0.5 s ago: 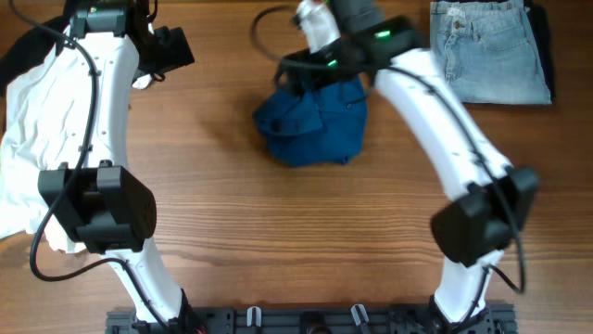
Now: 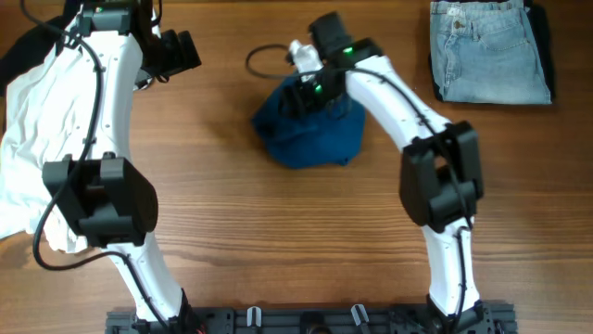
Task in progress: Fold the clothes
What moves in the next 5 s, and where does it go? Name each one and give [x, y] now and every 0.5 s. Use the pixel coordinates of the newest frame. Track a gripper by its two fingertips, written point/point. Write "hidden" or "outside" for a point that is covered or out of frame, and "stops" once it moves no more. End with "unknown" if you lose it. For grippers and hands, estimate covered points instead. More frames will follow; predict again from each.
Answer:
dark blue shirt: [310, 122] [304, 121] [298, 119] [303, 104] [417, 22] [482, 17] [538, 2] [521, 20] [503, 39] [496, 46] [496, 46]
robot's left gripper: [149, 79]/[193, 63] [153, 83]/[196, 68] [153, 79]/[195, 63] [153, 79]/[196, 64] [153, 80]/[196, 65] [152, 76]/[195, 61] [152, 71]/[195, 55] [155, 69]/[197, 53] [156, 71]/[198, 55] [155, 68]/[197, 52] [155, 62]/[197, 46]
robot's right gripper: [279, 115]/[307, 103] [338, 74]/[377, 75] [325, 120]/[355, 127] [304, 132]/[306, 133] [441, 2]/[443, 3] outside outside [493, 41]/[494, 45] [512, 30]/[528, 58] [505, 23]/[535, 28] [508, 36]/[508, 36]

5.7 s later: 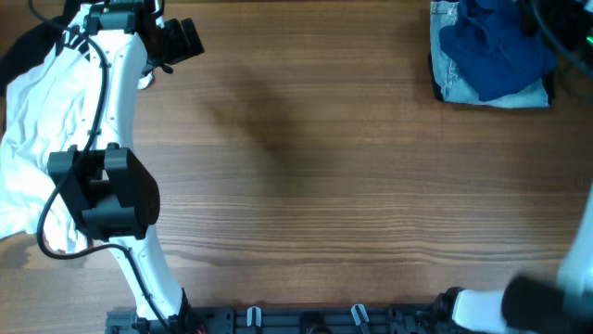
robot's left gripper: [155, 63]/[197, 47] [155, 63]/[197, 47] [155, 63]/[197, 47] [155, 63]/[197, 47] [155, 63]/[197, 47] [155, 63]/[197, 47] [154, 64]/[196, 48] [110, 15]/[168, 6] [137, 159]/[188, 160] [149, 177]/[198, 177] [149, 177]/[198, 178]
robot's right gripper: outside/[574, 3] [521, 45]/[585, 46] [428, 146]/[484, 133] [408, 177]/[459, 164] stops

